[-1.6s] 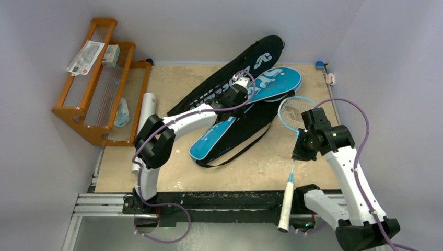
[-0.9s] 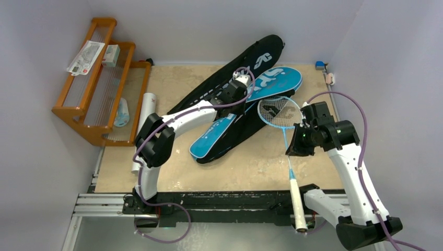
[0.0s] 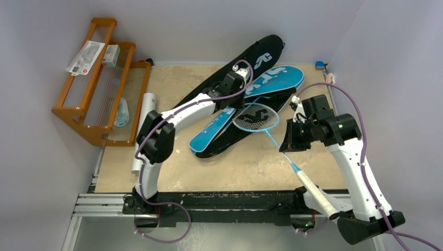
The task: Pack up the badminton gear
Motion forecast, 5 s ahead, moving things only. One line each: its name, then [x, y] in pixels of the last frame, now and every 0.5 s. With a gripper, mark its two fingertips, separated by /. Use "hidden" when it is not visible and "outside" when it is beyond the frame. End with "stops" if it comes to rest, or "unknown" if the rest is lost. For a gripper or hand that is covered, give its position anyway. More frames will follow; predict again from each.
blue and white badminton racket: [280, 148] [278, 143] [269, 136] [253, 133] hidden hidden hidden hidden hidden hidden hidden
blue racket bag: [248, 107] [249, 110] [249, 116] [250, 121] [250, 122] [247, 124] [243, 125] stops
left gripper: [239, 110]/[243, 107] [242, 112]/[246, 110] [244, 119]/[248, 117] [245, 127]/[249, 125] [245, 131]/[248, 129] [242, 135]/[246, 133] [237, 142]/[241, 140] [235, 143]/[239, 141] [236, 142]/[239, 140] [233, 142]/[237, 140] [230, 144]/[234, 142]
right gripper: [279, 151]/[283, 150] [277, 144]/[281, 144] [269, 135]/[272, 136] [257, 128]/[260, 130] [253, 128]/[256, 131] [251, 129]/[254, 133] [252, 127]/[256, 131] [254, 128]/[257, 131] [253, 125]/[256, 129] [261, 138]/[266, 144] [272, 142]/[279, 150]

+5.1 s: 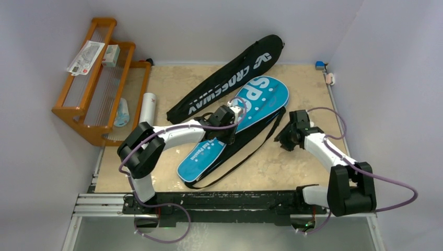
blue racket bag: [239, 125] [239, 125] [239, 125] [239, 124] [235, 126] [231, 134] [228, 141] [230, 141] [231, 141] stops
left gripper: [230, 145]/[233, 143] [233, 153]/[237, 150] [236, 156]/[240, 153] [235, 154]/[239, 151] [231, 155]/[236, 152] [243, 150]/[247, 147] [252, 147]/[257, 144] [243, 155]/[247, 152] [233, 162]/[237, 159] [228, 160]/[231, 158] [223, 157]/[226, 155]
right gripper: [274, 139]/[281, 147] [282, 117]/[287, 129] [282, 103]/[288, 113] [284, 100]/[288, 106] [285, 100]/[287, 103] [286, 103]/[288, 106] [287, 107]/[289, 110] [288, 106]/[291, 109] [290, 105]/[292, 108] [287, 106]/[290, 110] [284, 107]/[289, 111]

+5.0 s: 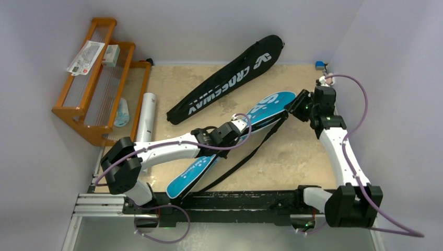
right gripper: [284, 107]/[289, 111] [288, 114]/[291, 121] [290, 123]/[292, 131] [282, 119]/[287, 128] [275, 112]/[282, 123] [278, 110]/[285, 121] [281, 108]/[288, 120] [281, 110]/[288, 120] [281, 112]/[288, 121] [278, 118]/[287, 126] [277, 121]/[288, 130]

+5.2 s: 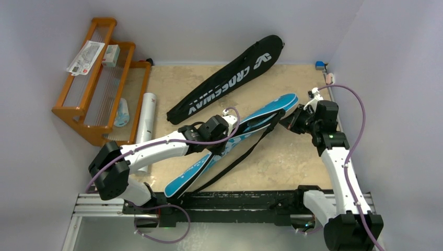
right gripper: [278, 121]/[289, 130] [281, 119]/[288, 128] [253, 133]/[261, 139] [266, 122]/[271, 128] [273, 114]/[277, 121] [282, 105]/[285, 113] [292, 104]/[297, 113] [281, 114]/[288, 123] [280, 111]/[287, 121] [278, 106]/[286, 116] [277, 107]/[285, 117]

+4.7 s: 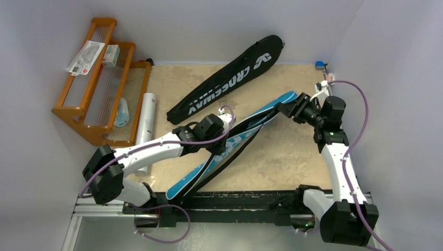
right gripper: [276, 105]/[284, 116] [279, 109]/[286, 118] [283, 112]/[288, 120] [285, 114]/[289, 122] [286, 115]/[290, 124] [282, 118]/[287, 126] [277, 121]/[283, 129] [281, 123]/[286, 130] [284, 123]/[288, 131] [271, 128]/[276, 134] [257, 133]/[261, 138]

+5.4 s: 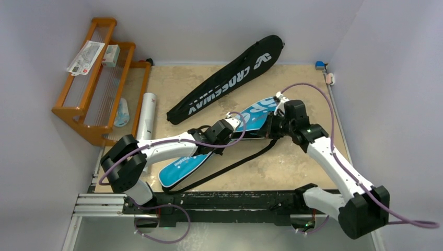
blue and white badminton racket: hidden hidden hidden hidden [244, 142] [251, 134] [252, 129] hidden [237, 125] hidden hidden
blue racket bag: [229, 138] [234, 136] [234, 137] [236, 139] [240, 142] [247, 134] [249, 127] [245, 125] [237, 126] [231, 128] [228, 129]
left gripper: [219, 155]/[222, 153] [217, 156]/[220, 154] [216, 158]/[219, 156] [217, 159]/[220, 157] [221, 159]/[225, 157] [222, 147]/[226, 145] [225, 137]/[229, 135] [234, 145]/[243, 139] [257, 167]/[268, 161] [268, 171]/[278, 165] [267, 157]/[276, 149]
right gripper: [260, 131]/[266, 137] [286, 121]/[295, 128] [288, 117]/[296, 125] [292, 115]/[298, 123] [303, 118]/[306, 123] [308, 125]/[311, 128] [307, 129]/[310, 132] [304, 129]/[307, 133] [302, 125]/[305, 129] [300, 124]/[303, 127] [299, 126]/[301, 130]

